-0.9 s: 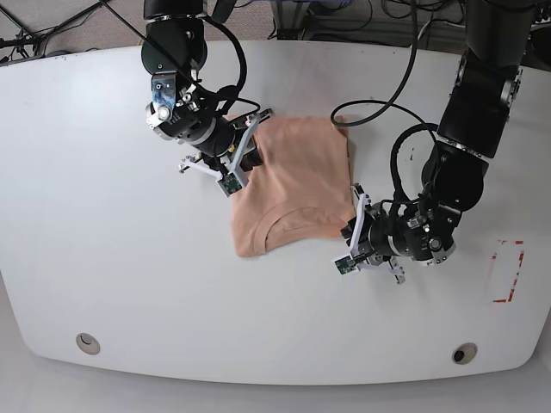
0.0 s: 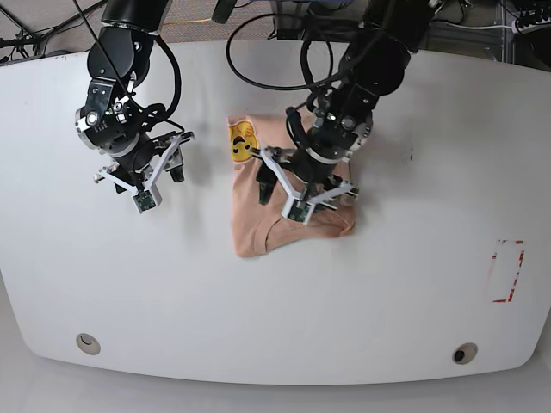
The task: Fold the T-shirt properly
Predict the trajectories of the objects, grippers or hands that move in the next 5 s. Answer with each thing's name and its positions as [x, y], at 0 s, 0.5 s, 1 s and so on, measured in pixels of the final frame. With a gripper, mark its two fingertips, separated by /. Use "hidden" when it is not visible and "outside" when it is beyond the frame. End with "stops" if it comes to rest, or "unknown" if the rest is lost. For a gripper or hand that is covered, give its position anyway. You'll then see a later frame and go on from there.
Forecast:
folded pink T-shirt: [293, 183] [299, 191] [412, 194] [515, 174] [541, 151] [542, 146] stops
robot's left gripper: [298, 221]/[268, 209] [313, 201]/[286, 191] [421, 203]/[397, 191] [529, 178]/[509, 165] outside/[533, 156] [532, 205]/[512, 189] [475, 227]/[450, 214] [432, 183]/[402, 172] [415, 102]/[386, 91] [407, 18]/[379, 6] outside
robot's right gripper: [178, 183]/[154, 192] [178, 183]/[154, 192] [179, 184]/[154, 193] [184, 183]/[160, 192] [187, 188]/[163, 197] [190, 185]/[165, 193] [181, 171]/[157, 180] [183, 134]/[158, 143] [185, 82]/[166, 88] [194, 20]/[179, 24] outside

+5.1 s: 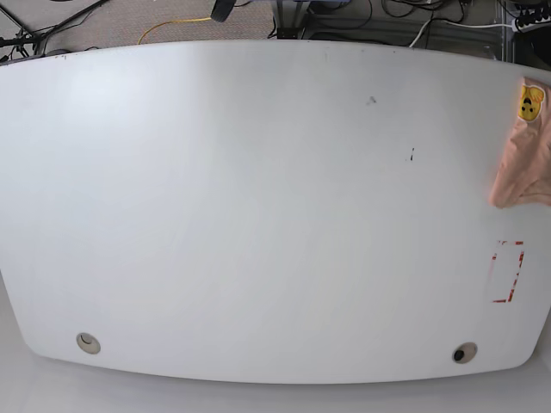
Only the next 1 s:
robot's left gripper: [406, 1]/outside [394, 8]/[373, 4] [396, 18]/[375, 14]

